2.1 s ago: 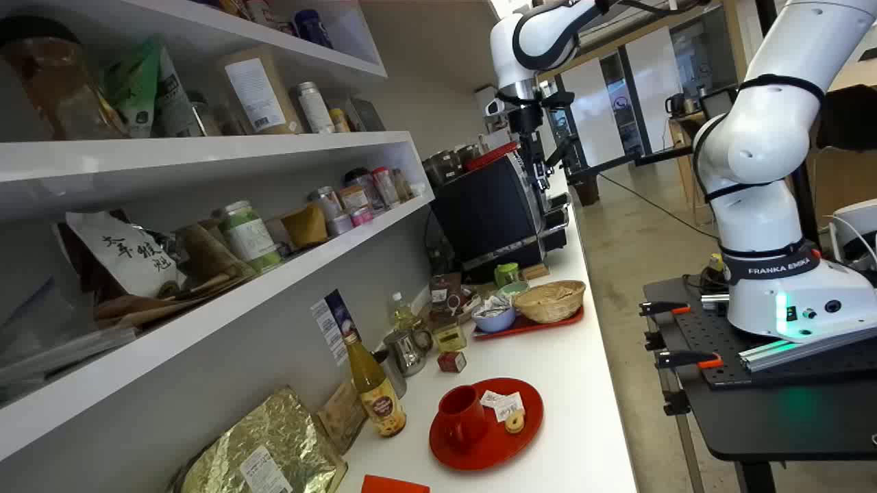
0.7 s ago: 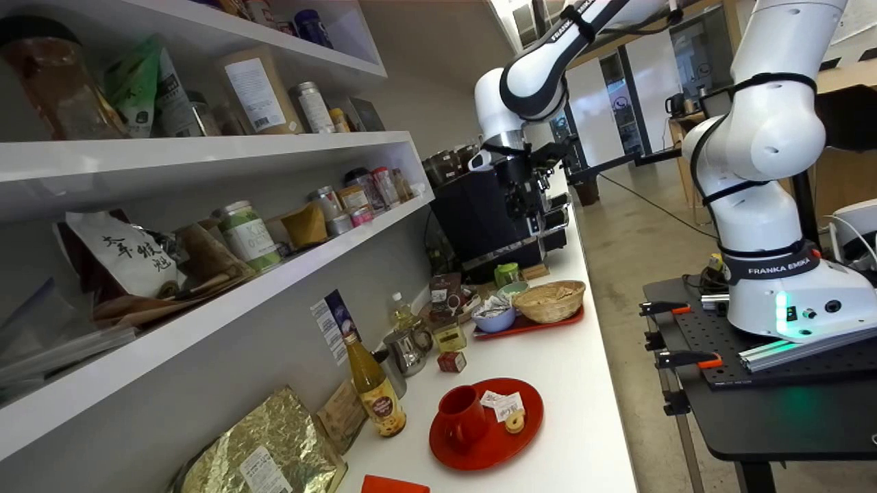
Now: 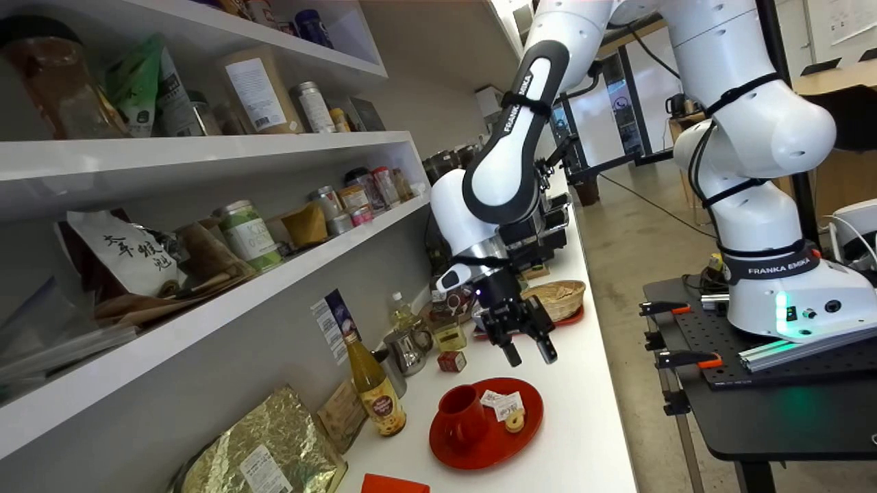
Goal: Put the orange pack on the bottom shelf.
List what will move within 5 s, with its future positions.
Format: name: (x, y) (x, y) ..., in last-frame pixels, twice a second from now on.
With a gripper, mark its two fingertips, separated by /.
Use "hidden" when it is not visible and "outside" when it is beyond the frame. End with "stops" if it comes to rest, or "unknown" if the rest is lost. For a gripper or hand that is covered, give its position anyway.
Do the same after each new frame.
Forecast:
gripper: (517, 365)/(551, 363) (484, 446)/(515, 456) (429, 475)/outside (419, 492)/outside (426, 488)/outside (438, 479)/outside (440, 472)/(465, 492) (448, 482)/outside (459, 480)/outside stops

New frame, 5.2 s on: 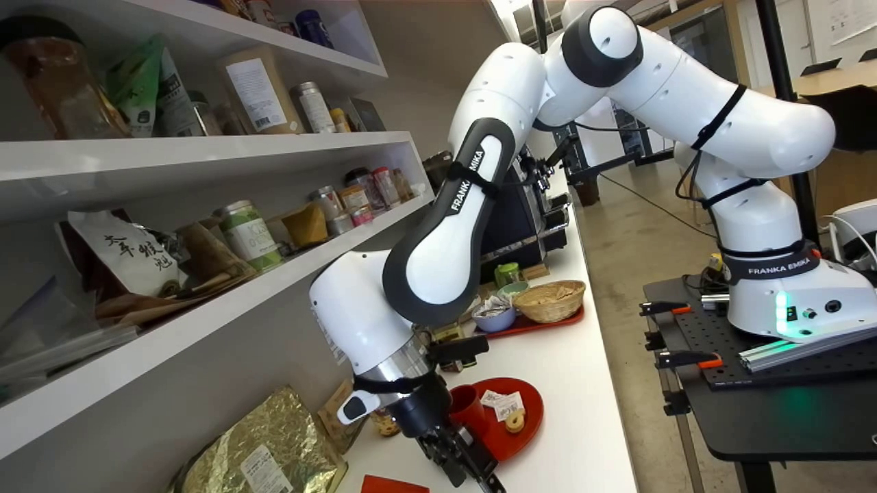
orange Tim Hortons pack: (395, 486) (395, 486) (395, 486) (395, 486) (395, 486) (388, 488) (383, 490) (381, 490) (375, 485) (368, 480) (405, 396)
gripper: (460, 481)/outside outside outside outside (440, 478)/outside outside outside outside outside outside (415, 395)/(415, 396)

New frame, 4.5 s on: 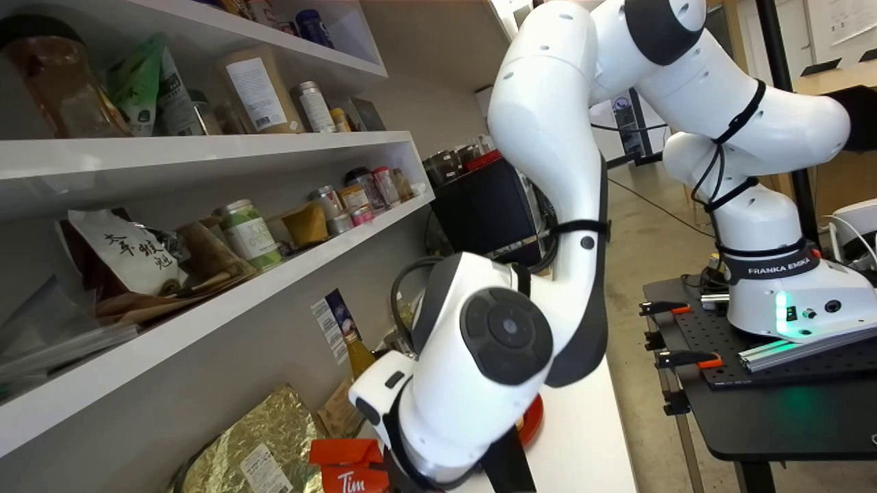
orange Tim Hortons pack: (367, 479) (408, 390) (441, 307) (454, 247) (463, 234) (469, 218) (462, 199) (452, 181) (432, 182) (404, 173) (391, 175)
gripper: outside (418, 388)/(418, 389) (446, 299)/(446, 300) (457, 245)/(457, 245) (467, 231)/(467, 231) (474, 217)/(475, 217) (464, 198)/(464, 198) (455, 180)/(455, 180) (436, 179)/(436, 179) (407, 173)/(407, 174) (391, 163)/(391, 163)

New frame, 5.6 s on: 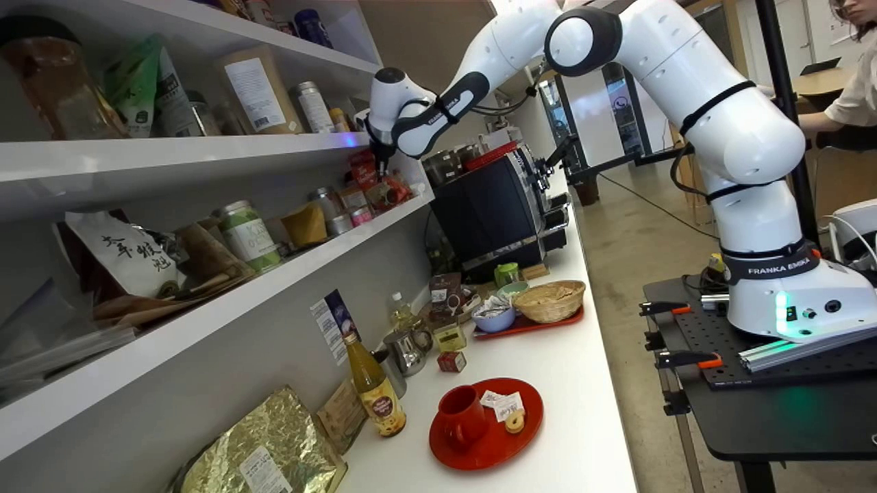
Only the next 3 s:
gripper: (379, 180)/(379, 181) (363, 187)/(363, 188) (357, 186)/(356, 192) (364, 179)/(362, 196) (382, 177)/(381, 196) (407, 198)/(413, 216) (457, 199)/(460, 224)

